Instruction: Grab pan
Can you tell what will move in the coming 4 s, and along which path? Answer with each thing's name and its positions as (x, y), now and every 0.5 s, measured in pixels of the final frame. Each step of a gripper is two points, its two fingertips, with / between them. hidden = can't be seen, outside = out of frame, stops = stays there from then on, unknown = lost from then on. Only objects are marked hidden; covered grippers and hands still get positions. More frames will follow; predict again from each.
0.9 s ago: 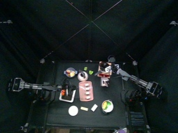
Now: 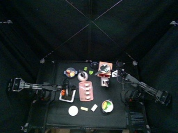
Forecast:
robot's right gripper: (110, 71)/(111, 71) (109, 73)/(111, 72) (109, 74)/(110, 73) (107, 73)/(110, 72) (107, 73)/(111, 72) (107, 71)/(111, 70) (107, 67)/(112, 66) (107, 67)/(111, 67) (108, 67)/(109, 67)

